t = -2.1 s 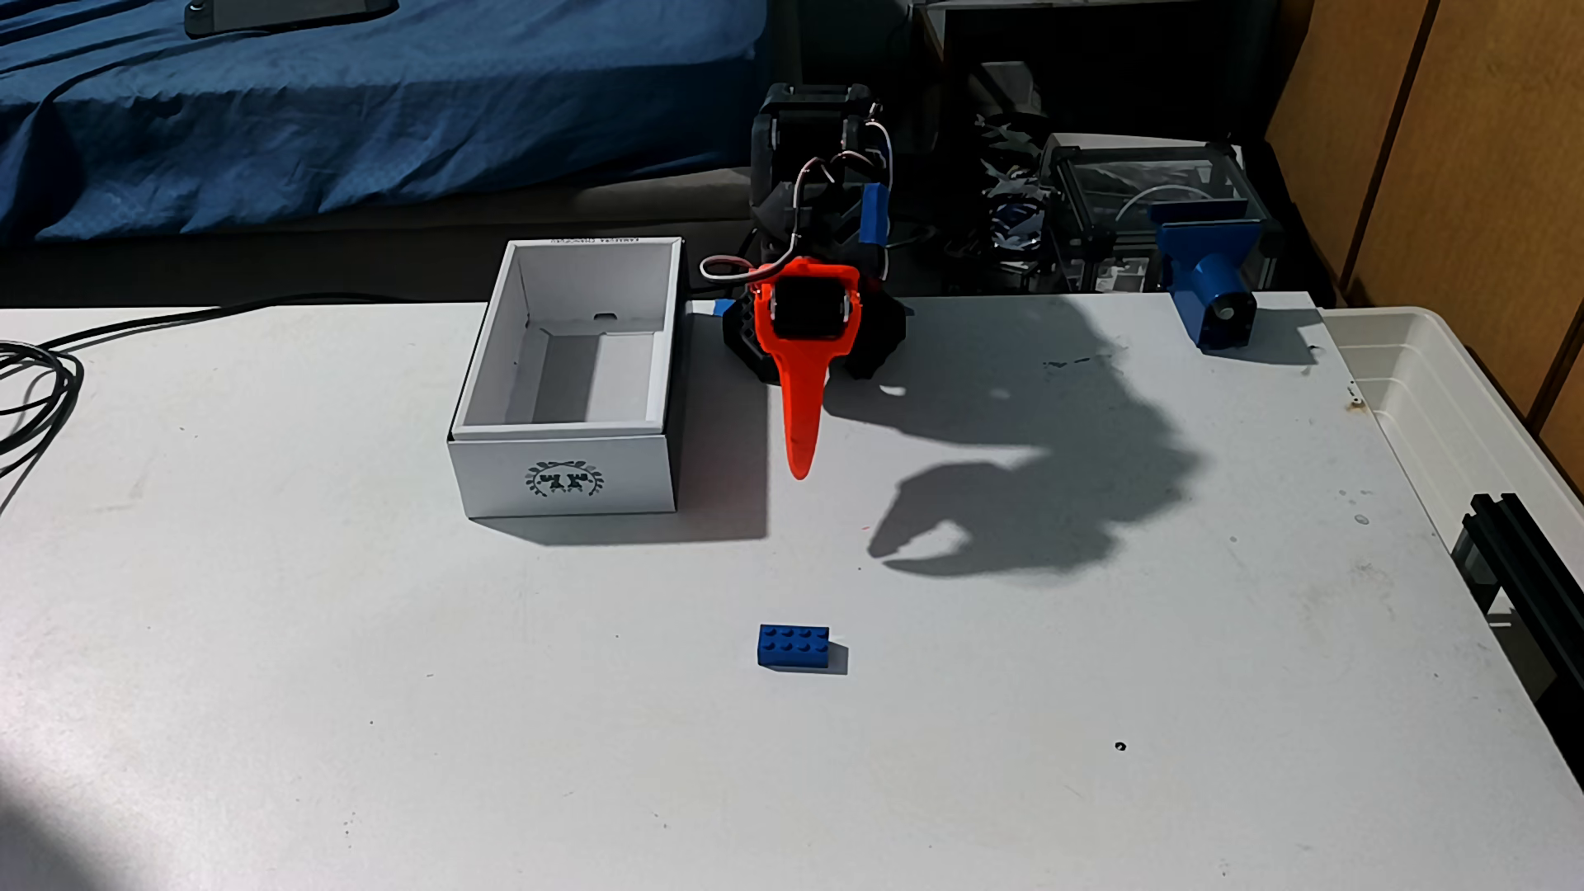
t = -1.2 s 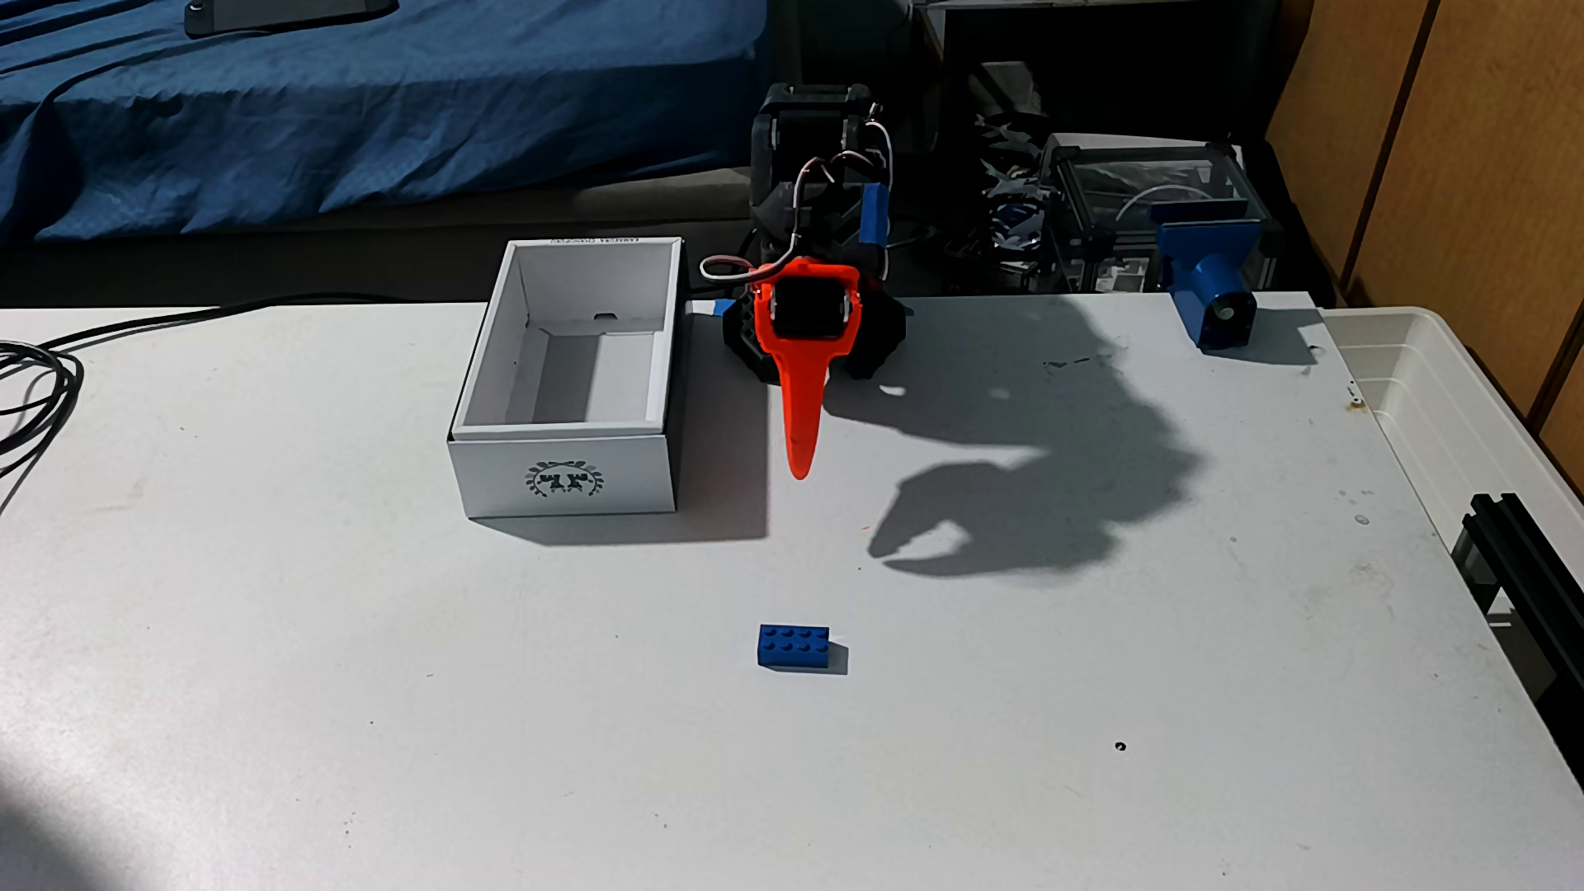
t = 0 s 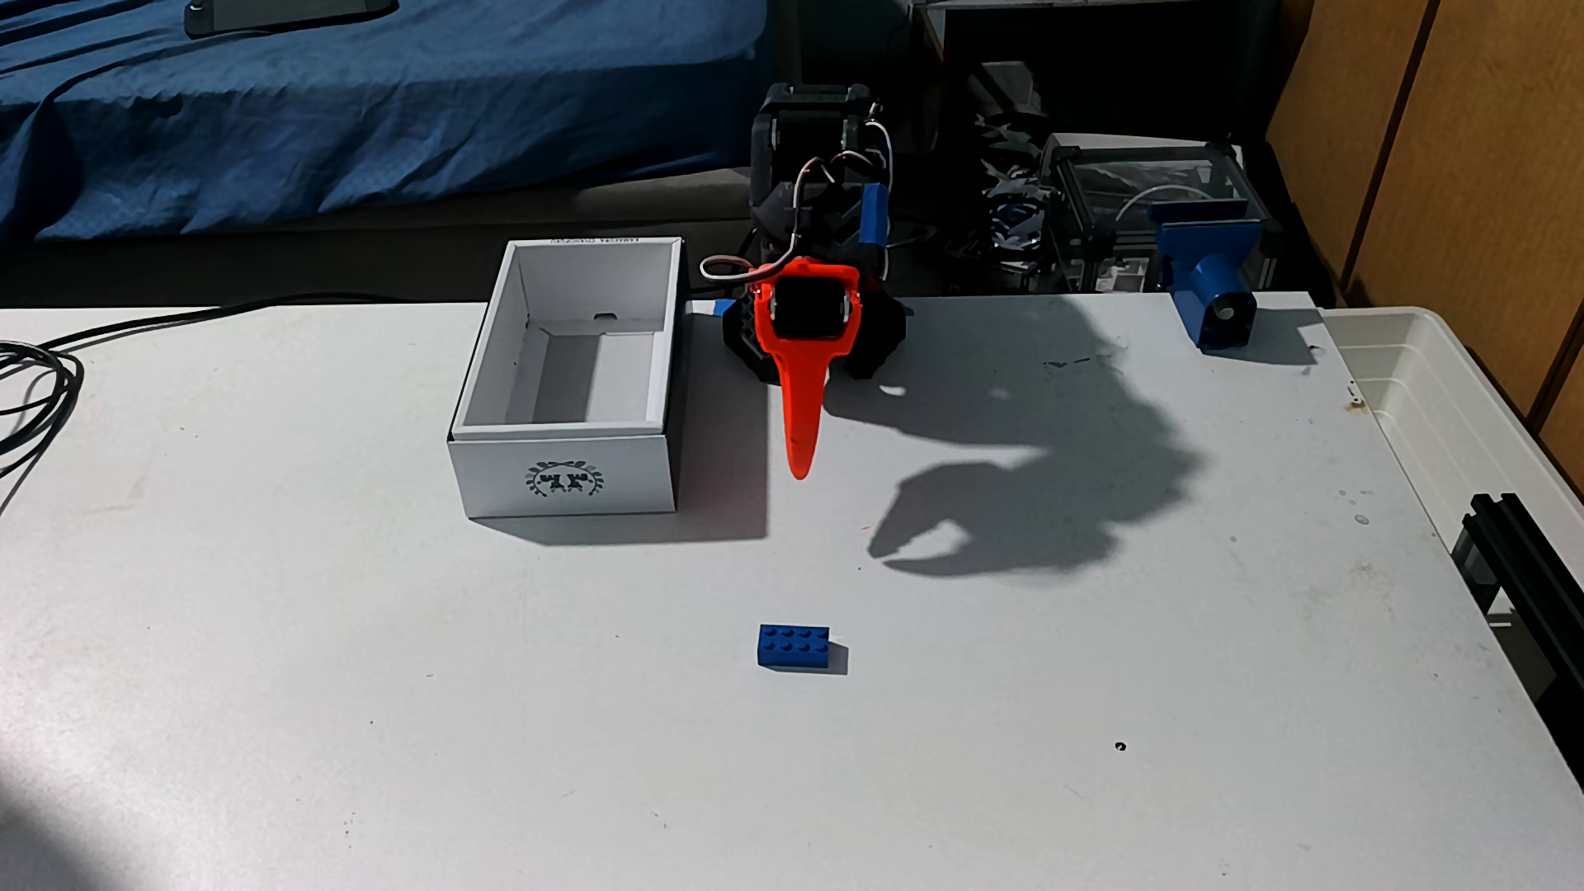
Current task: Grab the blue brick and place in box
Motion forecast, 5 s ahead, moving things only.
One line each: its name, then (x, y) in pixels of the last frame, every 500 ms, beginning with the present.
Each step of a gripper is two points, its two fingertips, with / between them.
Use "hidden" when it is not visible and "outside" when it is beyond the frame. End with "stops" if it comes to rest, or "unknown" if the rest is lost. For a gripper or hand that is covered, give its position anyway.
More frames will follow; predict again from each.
gripper: (801, 478)/(801, 478) (801, 478)/(801, 478) (801, 478)/(801, 478) (801, 478)/(801, 478) (801, 478)/(801, 478) (837, 480)/(837, 480) (841, 441)/(841, 441) (795, 395)/(795, 395) (770, 324)/(770, 324) (752, 169)/(752, 169) (721, 342)/(721, 342)

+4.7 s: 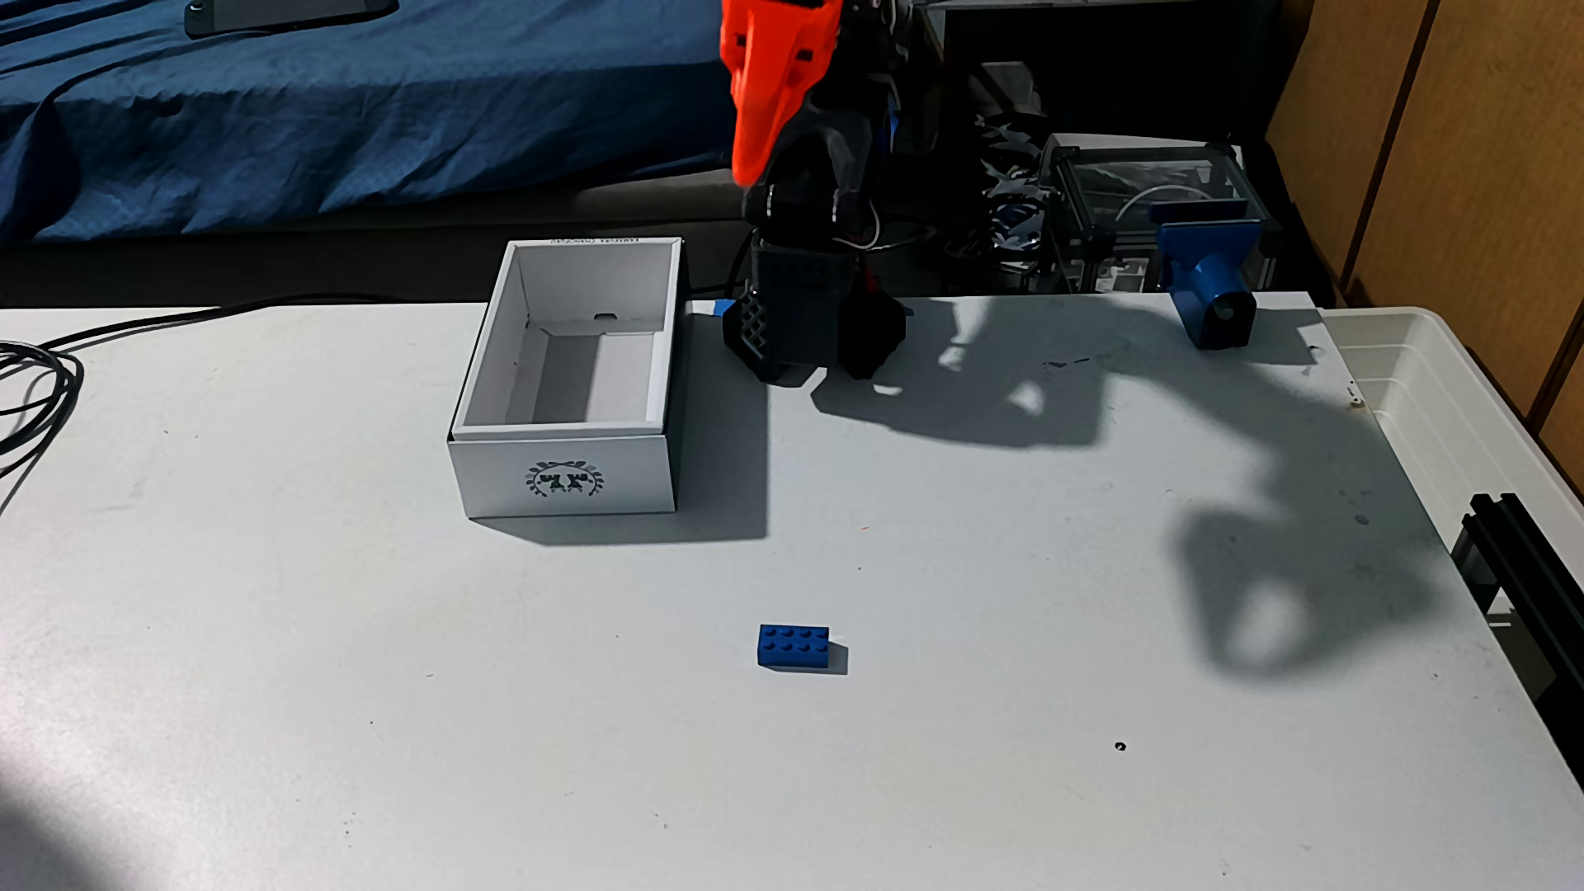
gripper: (745, 178)/(745, 178) (712, 420)/(712, 420) (711, 487)/(711, 487) (768, 534)/(768, 535) (773, 563)/(773, 563) (773, 614)/(773, 615) (782, 635)/(774, 657) (795, 626)/(788, 650) (796, 635)/(790, 661) stops

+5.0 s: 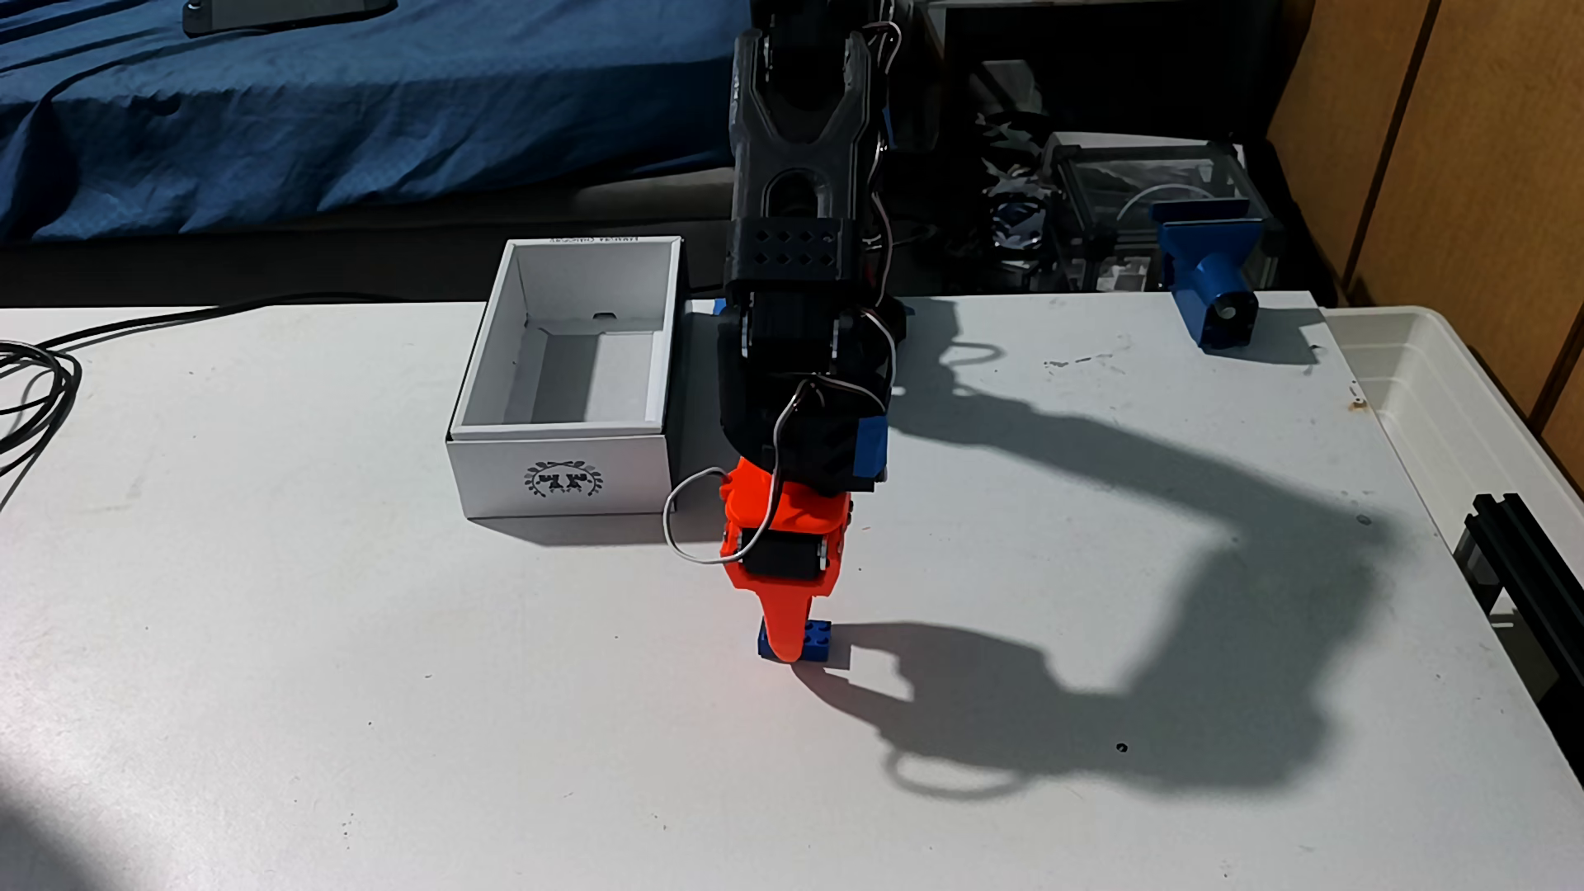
blue toy brick: (795, 639) (757, 593) (686, 487) (604, 376) (570, 363) (564, 398) (557, 433) stops
gripper: (796, 644)/(793, 656) (771, 605)/(768, 617) (698, 511)/(692, 523) (602, 378)/(595, 387) (567, 316)/(562, 325) (556, 343)/(551, 351) (558, 345)/(536, 382) (565, 308)/(541, 346) (590, 311)/(562, 342) (666, 369)/(643, 397) (751, 455)/(737, 478)

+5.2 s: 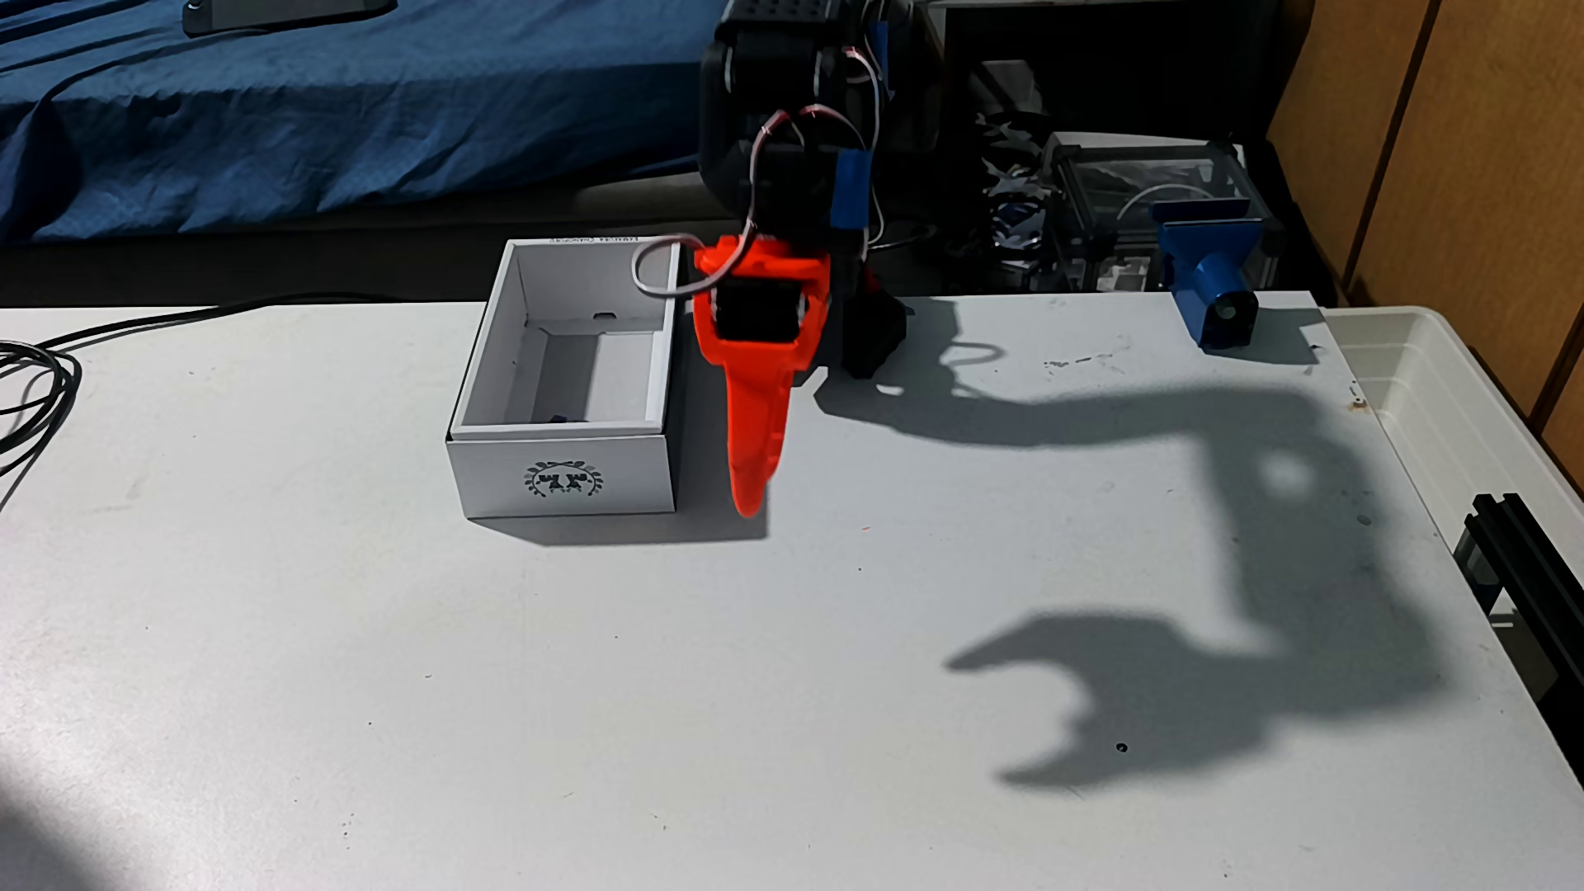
gripper: (764, 495)/(751, 518) (786, 558)/(774, 576) (799, 594)/(790, 606) (808, 596)/(801, 604) (820, 538)/(815, 528) (818, 522)/(819, 515) (817, 499)/(817, 504) (816, 484)/(817, 490) stops

